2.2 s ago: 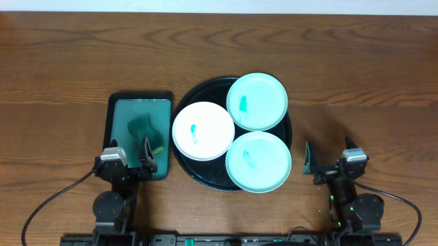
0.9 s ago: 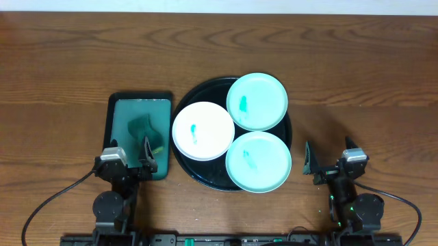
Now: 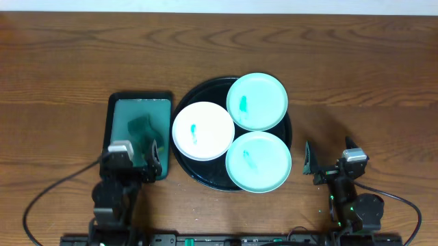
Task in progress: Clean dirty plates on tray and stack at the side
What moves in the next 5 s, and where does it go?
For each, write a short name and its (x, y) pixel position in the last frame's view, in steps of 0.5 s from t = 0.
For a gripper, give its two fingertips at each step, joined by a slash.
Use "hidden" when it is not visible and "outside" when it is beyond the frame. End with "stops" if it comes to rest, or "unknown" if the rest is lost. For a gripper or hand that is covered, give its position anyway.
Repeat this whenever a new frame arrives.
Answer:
robot's left gripper: (125, 142)/(153, 140) (120, 116)/(150, 110) (131, 125)/(159, 120) stops
robot's right gripper: (310, 141)/(346, 138) (310, 141)/(346, 138) (304, 143)/(339, 136) (296, 140)/(327, 132) (264, 109)/(292, 107) (229, 125)/(257, 118) (224, 123)/(255, 120) (214, 121)/(239, 118) (215, 131)/(237, 128) (214, 133)/(234, 131) (229, 132)/(230, 132)

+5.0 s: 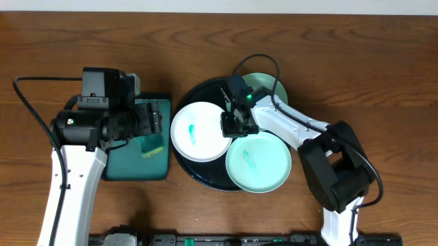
green and yellow sponge: (146, 135) (146, 135) (146, 135) (146, 135) (144, 132) (132, 114) (119, 101) (120, 101) (165, 120) (186, 132) (207, 134)
robot's left gripper: (132, 123)/(161, 117) (130, 127)/(145, 122) (139, 134)/(150, 131) (145, 136)/(146, 135) (148, 136)/(149, 136) (122, 113)/(124, 113) (111, 106)/(113, 105) (113, 106)/(115, 106) (165, 119)/(166, 119) (184, 134)/(185, 134) (217, 137)/(218, 137)

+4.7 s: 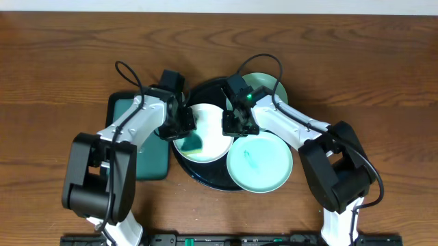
green and yellow sponge: (188, 135) (219, 134) (186, 128) (203, 136) (216, 137) (218, 135) (196, 127) (171, 121) (147, 127) (144, 132) (144, 132)
robot's left gripper: (189, 135)/(191, 134) (220, 132)/(221, 132) (181, 128)/(182, 127) (198, 143)/(200, 142) (218, 137)/(219, 136) (218, 134)/(219, 134) (192, 122)/(193, 121) (171, 121)/(173, 121) (136, 125)/(137, 124) (133, 134)/(149, 128) (117, 126)/(144, 114)

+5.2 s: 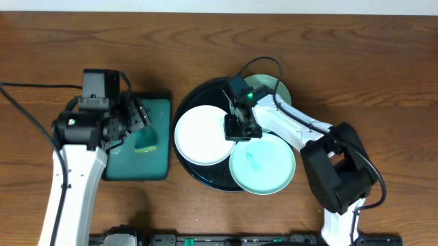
white plate: (205, 135) (209, 129) (216, 113) (223, 98) (237, 96) (229, 108) (225, 110) (222, 112) (220, 115) (219, 116) (254, 96)
robot's right gripper: (234, 137)/(234, 137) (239, 129)/(239, 129) (241, 115)/(241, 115) (254, 99)/(254, 99) (269, 91)/(269, 91) (254, 93)/(254, 93) (238, 103)/(238, 103) (234, 110)/(234, 110) (230, 111)/(230, 111) (229, 113)/(229, 113) (271, 88)/(271, 88)

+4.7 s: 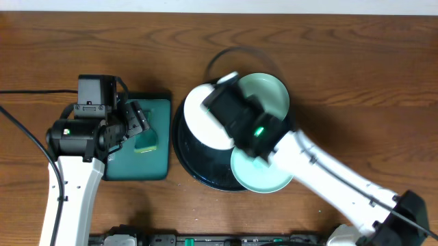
white plate: (216, 117) (287, 78) (334, 87) (366, 106) stops
mint green plate: (259, 102) (259, 102) (259, 102) (259, 102) (259, 102) (259, 102) (259, 102) (257, 102) (243, 104) (230, 105) (229, 106)
robot's right gripper: (244, 102)/(244, 102) (312, 80)/(312, 80) (388, 105)/(388, 105) (388, 124)/(391, 128) (387, 86)/(399, 97) (305, 75)/(327, 78) (276, 87)/(291, 90) (279, 94)/(283, 95) (281, 99)/(281, 99) (257, 107)/(257, 107) (255, 113)/(255, 113)

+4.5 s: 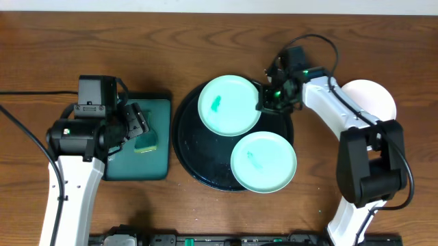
green and yellow sponge: (144, 132) (144, 132) (144, 132) (144, 131) (142, 122) (129, 92) (121, 87) (121, 87) (129, 92) (142, 104) (164, 116)
robot's left gripper: (113, 131)/(139, 119) (117, 130)/(141, 120) (131, 131)/(146, 126) (140, 130)/(146, 128) (140, 123)/(142, 122) (125, 94)/(127, 94) (115, 89)/(117, 89) (115, 89)/(117, 89) (117, 89)/(119, 89) (132, 109)/(134, 109) (166, 112)/(168, 112)

